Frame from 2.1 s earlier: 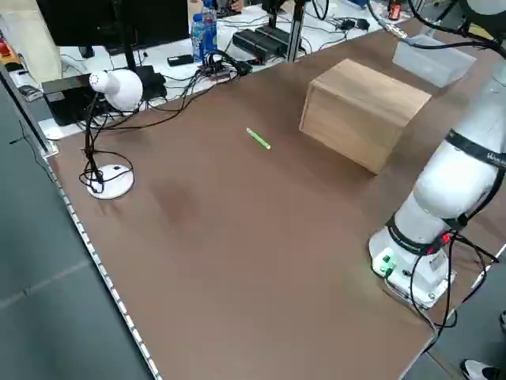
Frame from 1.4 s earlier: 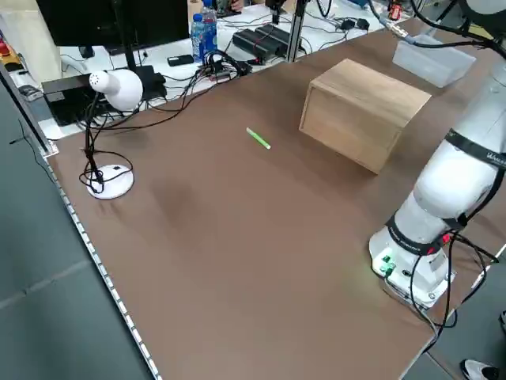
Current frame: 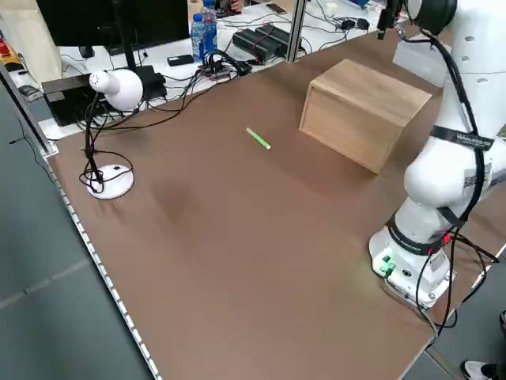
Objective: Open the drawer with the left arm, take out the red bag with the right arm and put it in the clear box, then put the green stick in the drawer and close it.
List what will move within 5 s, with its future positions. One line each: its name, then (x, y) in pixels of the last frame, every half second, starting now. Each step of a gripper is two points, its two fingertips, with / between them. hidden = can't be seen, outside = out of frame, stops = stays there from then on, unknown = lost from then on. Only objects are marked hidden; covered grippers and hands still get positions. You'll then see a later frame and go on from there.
wooden drawer: hidden hidden hidden hidden hidden (379, 93) (381, 91) (384, 89) (385, 88) stops
left gripper: (379, 40)/(382, 38) (386, 60)/(388, 59) (388, 71)/(390, 70) (387, 75)/(390, 74) (387, 79)/(389, 78) (390, 79)/(392, 77) (393, 77)/(395, 75) (396, 75)/(398, 73) (399, 73)/(401, 72) (403, 72)/(405, 70) (402, 69)/(405, 67)

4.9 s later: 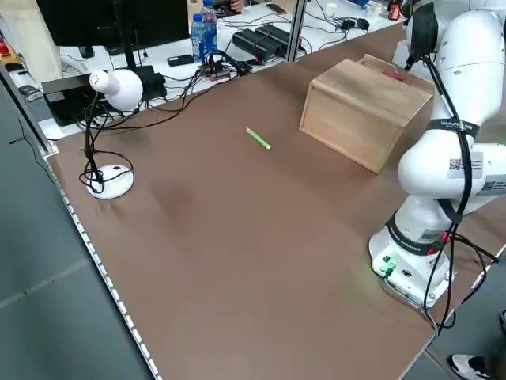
left gripper: (406, 70)/(408, 69) (386, 61)/(392, 58) (367, 53)/(377, 47) (348, 44)/(361, 36) (317, 72)/(332, 65) (285, 101)/(303, 94) (259, 125)/(278, 118) (255, 133)/(271, 126) (250, 142)/(264, 135) (250, 138)/(260, 134) (251, 135)/(255, 132)

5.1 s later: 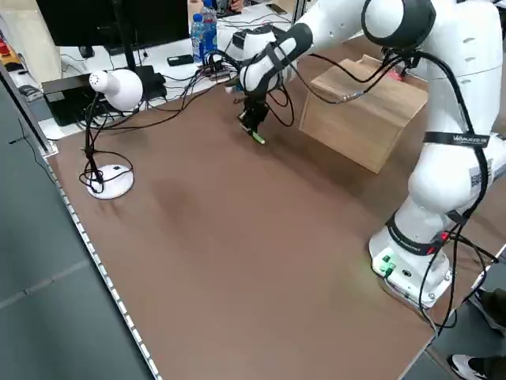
small red bag: (392, 78) (393, 77) (395, 76) (396, 75) (398, 77) (398, 68) (398, 58) (398, 47) (412, 32) (417, 37) (421, 41)
green stick: (253, 133) (276, 100) (300, 66) (323, 33) (340, 29) (348, 30) (355, 32) (361, 34) (377, 47) hidden hidden
left gripper: (251, 135)/(255, 132) (273, 102)/(277, 99) (296, 69)/(300, 66) (319, 36)/(323, 32) (336, 32)/(339, 28) (345, 32)/(348, 29) (352, 34)/(356, 31) (360, 36)/(363, 33) (376, 50)/(379, 47) (373, 52)/(380, 46) (371, 54)/(382, 45)
right gripper: (383, 70)/(402, 78) (384, 71)/(403, 79) (385, 73)/(405, 81) (386, 74)/(406, 82) (388, 76)/(407, 83) (390, 66)/(405, 72) (392, 54)/(402, 58) (394, 42)/(399, 44) (409, 25)/(414, 27) (412, 28)/(422, 33) (415, 32)/(430, 38)

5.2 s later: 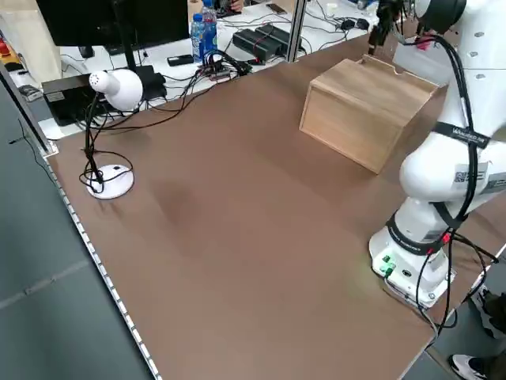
left gripper: (370, 55)/(383, 45) (344, 42)/(361, 34) (319, 29)/(338, 22) (293, 17)/(316, 10) (285, 18)/(300, 14) (277, 20)/(284, 18) (272, 21)/(274, 20) stops
right gripper: (416, 33)/(433, 40) (414, 29)/(431, 36) (411, 24)/(429, 31) (409, 20)/(426, 26) (404, 40)/(416, 45) (399, 61)/(406, 63) (397, 76)/(401, 78) (399, 84)/(403, 85) outside outside outside

